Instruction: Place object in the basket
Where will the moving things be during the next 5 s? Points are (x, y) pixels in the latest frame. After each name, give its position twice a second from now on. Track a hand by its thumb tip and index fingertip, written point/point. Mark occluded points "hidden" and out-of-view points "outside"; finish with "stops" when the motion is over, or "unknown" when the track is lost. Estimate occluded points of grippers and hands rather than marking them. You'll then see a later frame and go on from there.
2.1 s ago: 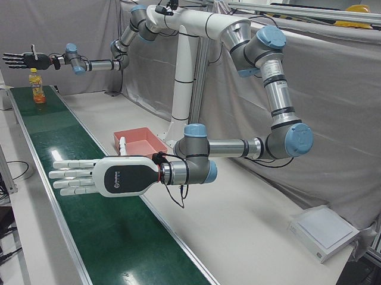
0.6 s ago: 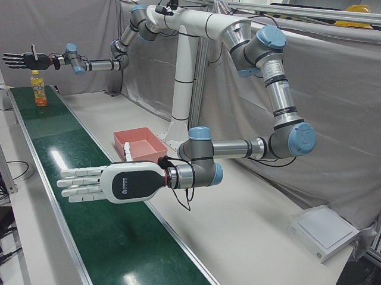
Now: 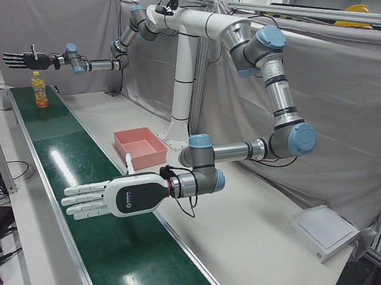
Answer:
yellow-capped tea bottle: (39, 91) (40, 92) (41, 93) (42, 94) (42, 95) (43, 96) (44, 98) (45, 99) (46, 100) (47, 101) (48, 103)

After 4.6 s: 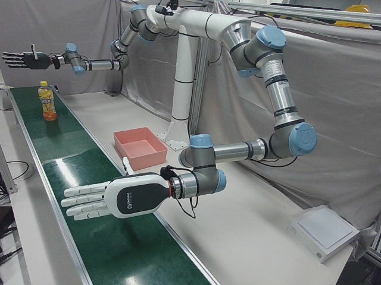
yellow-capped tea bottle: (47, 102) (48, 103) (49, 104) (50, 106) (51, 107) (52, 108) (53, 110) (53, 111) (54, 113) (56, 115) (57, 116)

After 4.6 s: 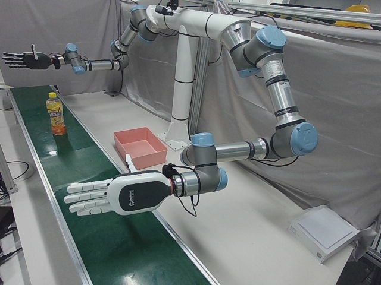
yellow-capped tea bottle: (56, 115) (57, 117) (58, 118) (60, 120) (61, 122) (62, 124) (63, 126) (64, 128) (65, 130) (67, 132) (68, 134)
right robot hand: (128, 155)/(68, 189) (128, 156)/(68, 190) (128, 156)/(68, 191) (127, 156)/(68, 191) (119, 150)/(57, 182) (111, 145)/(47, 172) (103, 139)/(38, 163) (98, 132)/(35, 153) (93, 125)/(32, 142) (91, 126)/(31, 142) (90, 127)/(31, 142)

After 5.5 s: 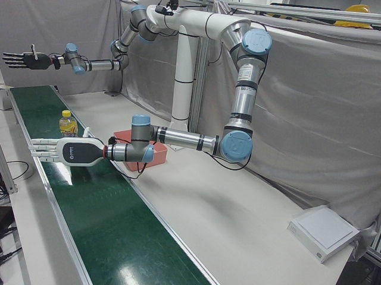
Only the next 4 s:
yellow-capped tea bottle: (70, 136) (70, 134) (71, 132) (73, 125) (84, 116) (109, 109) (117, 111) (125, 120) (134, 133)
right robot hand: (88, 128)/(31, 141) (84, 127)/(41, 137) (81, 127)/(51, 134) (81, 121)/(58, 126) (93, 113)/(70, 117) (118, 108)/(99, 110) (128, 109)/(107, 111) (133, 108)/(106, 112) (136, 104)/(100, 113)

